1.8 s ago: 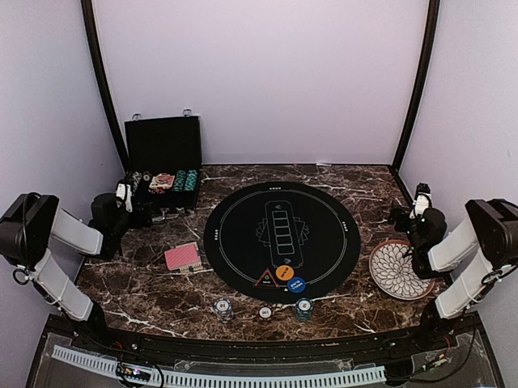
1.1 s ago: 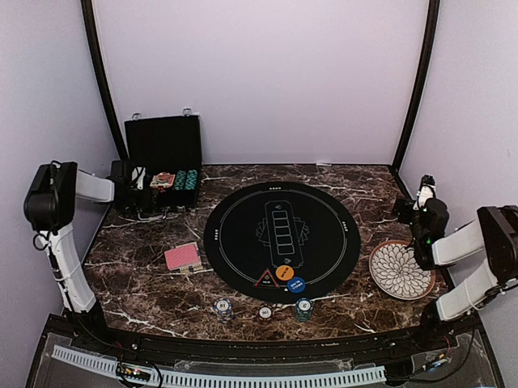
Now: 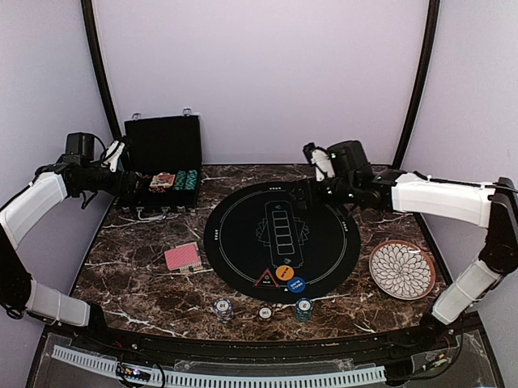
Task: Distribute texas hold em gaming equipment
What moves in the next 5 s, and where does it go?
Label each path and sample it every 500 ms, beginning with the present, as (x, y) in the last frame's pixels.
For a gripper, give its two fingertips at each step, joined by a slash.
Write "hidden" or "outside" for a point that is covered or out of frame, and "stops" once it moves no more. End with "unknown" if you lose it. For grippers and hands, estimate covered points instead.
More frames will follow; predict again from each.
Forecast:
red and black triangular all-in marker: (266, 280) (266, 280) (266, 280) (265, 277) (254, 267) (240, 253) (226, 239) (222, 234) stops
orange big blind button: (284, 272) hidden hidden hidden hidden hidden (284, 272) hidden hidden (276, 251) hidden
left gripper: (138, 193)/(142, 176) (138, 203)/(146, 186) (134, 202)/(143, 185) (132, 201)/(142, 184) (134, 205)/(144, 189) (136, 211)/(148, 196) (139, 218)/(153, 203) stops
right gripper: (296, 208)/(292, 189) (280, 270)/(268, 255) (276, 291)/(262, 277) (274, 287)/(262, 277) (270, 278)/(259, 268) (265, 268)/(254, 256) (260, 259)/(250, 245) (274, 274)/(263, 258) (285, 286)/(275, 270) (281, 273)/(274, 260) (279, 238)/(274, 228)

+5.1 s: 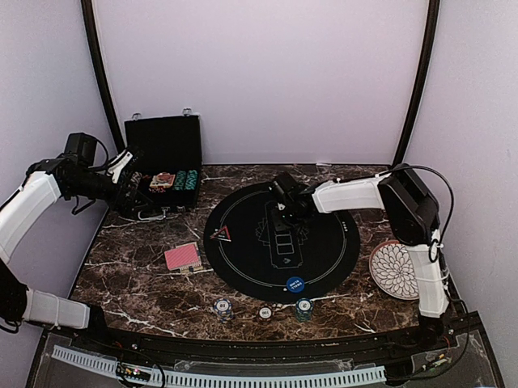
blue small blind button: (296, 285) (296, 285) (296, 285) (296, 285) hidden hidden hidden (315, 271) hidden hidden hidden
right gripper: (279, 229)/(274, 219) (280, 217)/(275, 208) (281, 224)/(274, 211) (288, 271)/(277, 255) (293, 294)/(282, 279) (304, 291)/(294, 278) (314, 286)/(305, 273) (315, 278)/(305, 262) (309, 287)/(296, 270) (306, 312)/(291, 295) (306, 321)/(291, 305)

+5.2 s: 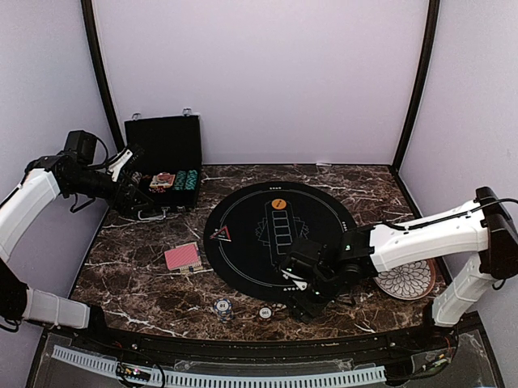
right gripper: (306, 322)/(291, 306) (305, 319)/(294, 307) (306, 318)/(295, 306) (308, 316)/(296, 305) (304, 256)/(294, 245) (300, 209)/(292, 201) (301, 208)/(292, 200) (301, 208)/(292, 199) (300, 221)/(290, 211) (295, 261)/(282, 246) (300, 295)/(285, 279)

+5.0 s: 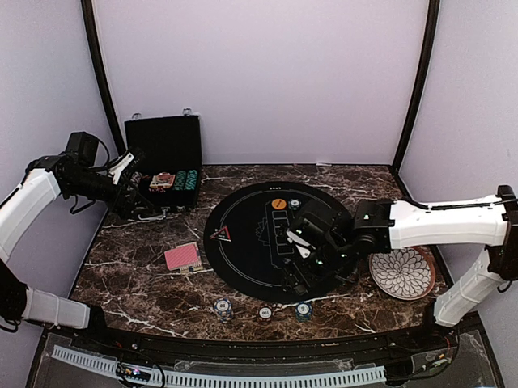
right gripper: (300, 297)/(285, 281) (301, 315)/(286, 300) (304, 324)/(289, 309) (305, 323)/(291, 310) (304, 319)/(292, 308) (300, 308)/(289, 297) (291, 281)/(279, 270) (259, 268)/(249, 257) (230, 258)/(221, 249) (227, 258)/(216, 246) (241, 253)/(229, 238)

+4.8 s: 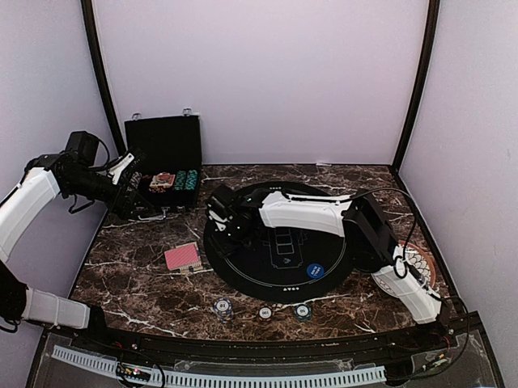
right gripper: (226, 259)/(215, 244) (266, 245)/(253, 228) (288, 287)/(273, 270) (301, 318)/(286, 303) (303, 321)/(289, 308) (304, 320)/(291, 310) (304, 321)/(292, 310) (305, 322)/(293, 311) (305, 322)/(293, 311) (308, 316)/(296, 305) (315, 286)/(305, 276)

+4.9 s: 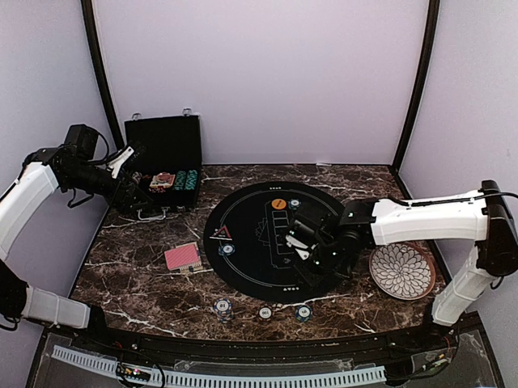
right gripper: (313, 287)/(303, 276) (329, 279)/(320, 269) (335, 276)/(327, 266) (336, 275)/(327, 264) (313, 277)/(301, 262) (282, 301)/(266, 286) (271, 321)/(254, 307) (270, 324)/(253, 311) (268, 326)/(253, 315) (269, 321)/(256, 312) (274, 299)/(261, 290)

